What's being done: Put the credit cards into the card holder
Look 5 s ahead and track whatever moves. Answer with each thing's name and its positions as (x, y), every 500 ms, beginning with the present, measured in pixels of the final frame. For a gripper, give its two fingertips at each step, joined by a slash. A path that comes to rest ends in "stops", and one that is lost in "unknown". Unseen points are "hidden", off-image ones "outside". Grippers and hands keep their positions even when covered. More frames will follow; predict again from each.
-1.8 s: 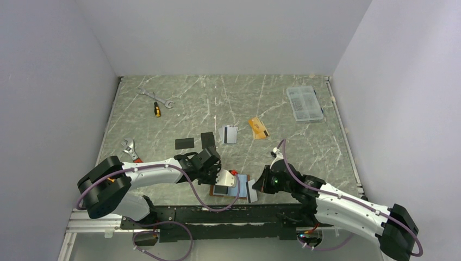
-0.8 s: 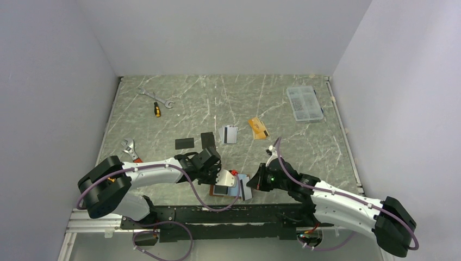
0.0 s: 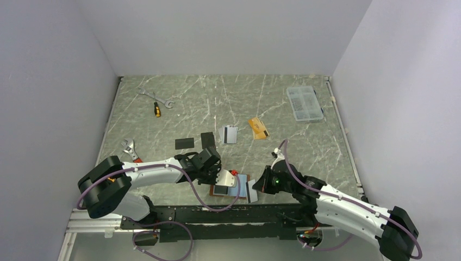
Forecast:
brown card holder with blue sleeves: (230, 185) (230, 185) (230, 185) (230, 185) (230, 185) (230, 185) (230, 185) (232, 184) (237, 180) (239, 176) (239, 176)
silver card with black stripe: (252, 191) (250, 190) (248, 188) (245, 187) (238, 185) (236, 183) (236, 180) (236, 176) (239, 171) (244, 172) (245, 171)
robot's left gripper: (213, 177)/(213, 177) (213, 178)/(213, 178) (213, 178)/(213, 178) (213, 178)/(213, 178) (211, 178)/(211, 178) (211, 178)/(211, 178) (208, 174)/(208, 174) (212, 191)/(212, 191) (219, 185)/(219, 185) stops
robot's right gripper: (254, 186)/(254, 186) (254, 187)/(254, 187) (251, 186)/(251, 186) (247, 182)/(247, 182) (236, 181)/(237, 181) (235, 178)/(235, 178) (236, 174)/(236, 174) (236, 172)/(236, 173) (240, 165)/(240, 165) (246, 167)/(246, 167) (247, 166)/(247, 166)

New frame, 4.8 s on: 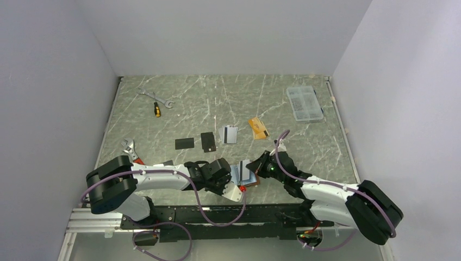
brown card holder with blue sleeves: (239, 176) (238, 177) (238, 177) (238, 177) (239, 178) (240, 179) (242, 180) (246, 181) stops
silver card with black stripe: (245, 170) (245, 172) (243, 174) (240, 174) (239, 174) (239, 176) (238, 178) (238, 179) (241, 180) stops
robot's left gripper: (221, 184)/(221, 184) (221, 184)/(221, 184) (221, 184)/(221, 184) (221, 184)/(221, 184) (221, 184)/(221, 184) (221, 184)/(221, 184) (221, 184)/(221, 184) (220, 184)/(220, 184) (220, 185)/(220, 185) (215, 180)/(215, 180) (188, 161)/(188, 161)
robot's right gripper: (247, 165)/(247, 165) (246, 167)/(246, 167) (245, 171)/(245, 171) (241, 170)/(241, 170) (242, 171)/(242, 171) (241, 172)/(241, 172) (237, 175)/(240, 176) (238, 176)/(247, 178) (233, 177)/(243, 178) (233, 178)/(250, 178) (229, 179)/(248, 178)

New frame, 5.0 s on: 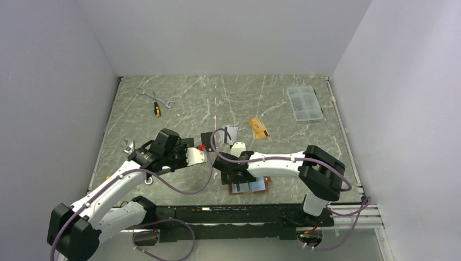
robot's left gripper: (188, 161)/(188, 161) (188, 158)/(188, 158) (188, 156)/(188, 156) (207, 139)/(207, 139) (236, 127)/(236, 127) (238, 128)/(238, 128) (239, 125)/(239, 125) (246, 123)/(246, 123) (248, 128)/(248, 128) stops
robot's right gripper: (229, 179)/(247, 178) (232, 176)/(245, 175) (228, 173)/(247, 172) (254, 127)/(271, 134) (264, 113)/(276, 121) (260, 113)/(269, 120) (258, 116)/(268, 123) (259, 118)/(267, 124) (257, 123)/(264, 128) (257, 126)/(263, 132) (260, 128)/(264, 133)

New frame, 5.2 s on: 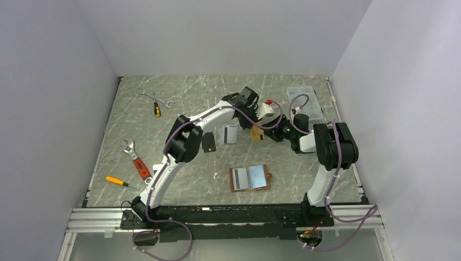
orange credit card: (257, 130) (258, 131) (259, 132) (259, 133) (260, 135) (261, 135) (261, 132) (260, 129) (258, 126) (254, 124) (250, 122)
robot's left gripper: (251, 128)/(251, 128) (253, 129)/(253, 129) (254, 130)/(254, 130) (255, 131)/(255, 131) (256, 134)/(256, 134) (257, 135)/(257, 135) (247, 129)/(247, 129) (242, 130)/(248, 136) (243, 123)/(245, 122) (244, 120)/(245, 119) (246, 121)/(246, 120)
robot's right gripper: (260, 128)/(264, 133) (261, 130)/(264, 134) (262, 132)/(264, 135) (263, 134)/(264, 136) (264, 136)/(266, 138) (266, 139)/(266, 139) (266, 133)/(267, 133) (265, 135)/(265, 135) (262, 131)/(262, 131) (257, 131)/(257, 131) (255, 128)/(255, 128)

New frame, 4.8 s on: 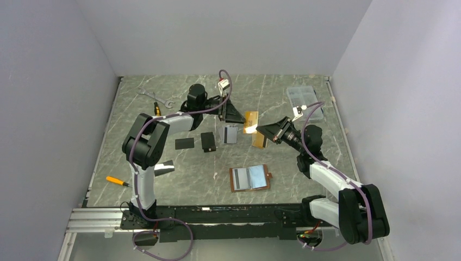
brown card holder with blue sleeves: (249, 178) (249, 178) (249, 178) (249, 178) (249, 178) (249, 178) (249, 178) (242, 180) stops
orange credit card: (251, 123) (249, 122) (247, 120) (251, 130) (255, 142) (265, 154) (274, 165) (265, 173) (263, 174) stops
robot's left gripper: (245, 122)/(245, 121) (246, 120)/(246, 119) (246, 118)/(246, 118) (246, 119)/(245, 119) (245, 113)/(250, 124) (223, 153)/(227, 168) (223, 160)/(225, 181) (230, 162)/(228, 183) (222, 161)/(220, 180) (224, 163)/(223, 177) (226, 166)/(225, 177)
robot's right gripper: (257, 127)/(257, 127) (254, 127)/(254, 127) (252, 123)/(253, 123) (248, 120)/(248, 120) (257, 140)/(257, 140) (270, 157)/(270, 157) (277, 162)/(277, 162) (266, 172)/(266, 172) (263, 166)/(263, 166) (264, 175)/(264, 175) (264, 176)/(264, 176)

